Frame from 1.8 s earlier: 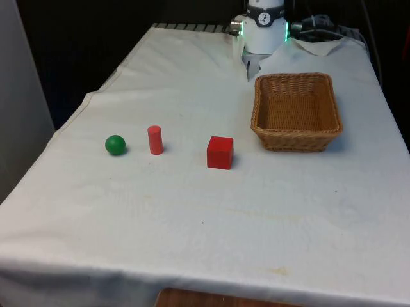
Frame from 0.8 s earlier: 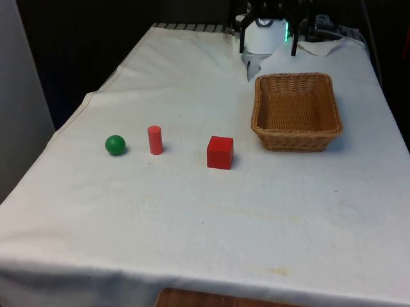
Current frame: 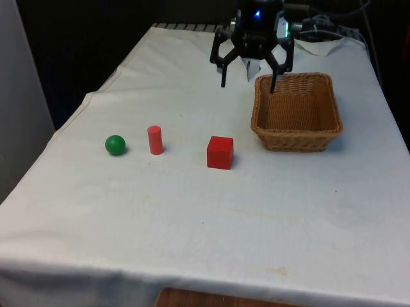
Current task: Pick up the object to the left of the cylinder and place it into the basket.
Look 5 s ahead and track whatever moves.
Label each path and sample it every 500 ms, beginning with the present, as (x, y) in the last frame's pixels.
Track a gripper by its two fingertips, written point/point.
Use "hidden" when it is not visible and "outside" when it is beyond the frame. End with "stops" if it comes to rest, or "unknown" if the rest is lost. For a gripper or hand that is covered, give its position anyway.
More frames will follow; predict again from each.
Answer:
red cube: (220, 153) (220, 153) (220, 153) (220, 153) (220, 153) (220, 153) (221, 150) (223, 145) (225, 135) (227, 118) (230, 100)
black two-finger gripper: (223, 86)/(272, 92) (218, 102)/(265, 109) (212, 117)/(258, 123) (207, 129)/(253, 135) (205, 139)/(247, 145) (205, 148)/(242, 153) (206, 149)/(239, 154) (209, 145)/(238, 149) (211, 136)/(238, 140) (213, 119)/(241, 122) (216, 102)/(244, 105)

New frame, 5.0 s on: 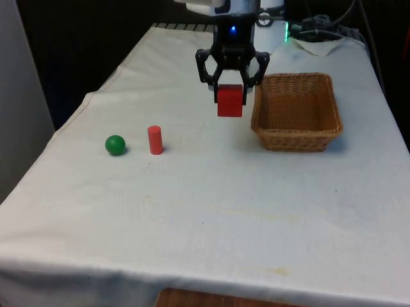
red cube: (230, 100) (246, 92) (262, 88) (275, 89) (287, 92) (290, 97) (291, 103) (291, 107) stops
black two-finger gripper: (216, 102)/(244, 105) (232, 94)/(260, 97) (248, 90)/(276, 92) (261, 91)/(288, 93) (273, 94)/(299, 95) (277, 99)/(302, 101) (278, 104)/(303, 106) (275, 105)/(307, 107) (271, 97)/(312, 100) (269, 86)/(312, 87) (266, 77)/(311, 78)

